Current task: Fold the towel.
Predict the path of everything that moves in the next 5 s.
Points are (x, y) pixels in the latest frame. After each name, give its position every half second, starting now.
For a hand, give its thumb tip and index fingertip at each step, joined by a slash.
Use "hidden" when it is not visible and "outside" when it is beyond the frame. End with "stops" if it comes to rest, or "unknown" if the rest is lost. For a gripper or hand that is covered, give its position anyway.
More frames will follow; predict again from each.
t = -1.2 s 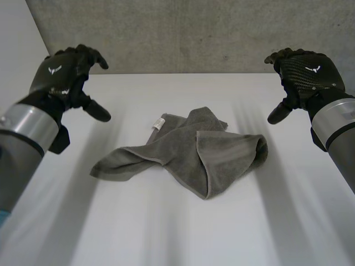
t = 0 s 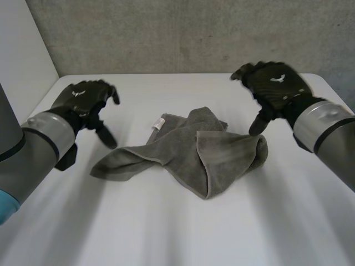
gray towel: (187, 151) (187, 152) (187, 152) (188, 152) (189, 152) (189, 152) (189, 152) (202, 116) (196, 128) (180, 44) (174, 98)
left robot hand: (114, 146)/(118, 103) (113, 152)/(116, 123) (112, 158)/(114, 144) (112, 161)/(115, 152) (113, 162)/(116, 153) (114, 163)/(117, 154) (115, 164)/(118, 154) (86, 84)/(91, 72) (75, 78)/(82, 68) outside (99, 139)/(104, 130)
right robot hand: (251, 133)/(232, 78) (232, 139)/(218, 103) (212, 145)/(203, 129) (207, 147)/(201, 139) (211, 150)/(204, 142) (210, 152)/(203, 144) (208, 150)/(201, 143) outside (306, 84)/(295, 73) outside (242, 141)/(232, 132)

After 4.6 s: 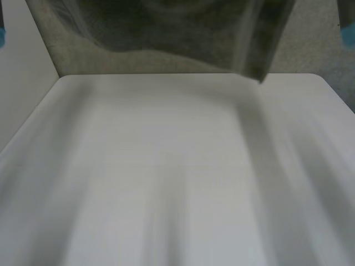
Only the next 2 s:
gray towel: (177, 19) (173, 118) (201, 132) (202, 105) (169, 78)
left robot hand: outside (99, 139)/(104, 130) (83, 124)/(88, 117) (87, 58)/(91, 48) (83, 62)/(89, 49)
right robot hand: outside (242, 141)/(232, 132) (332, 101)/(322, 92) (314, 55)/(306, 43) (275, 67)/(267, 57)

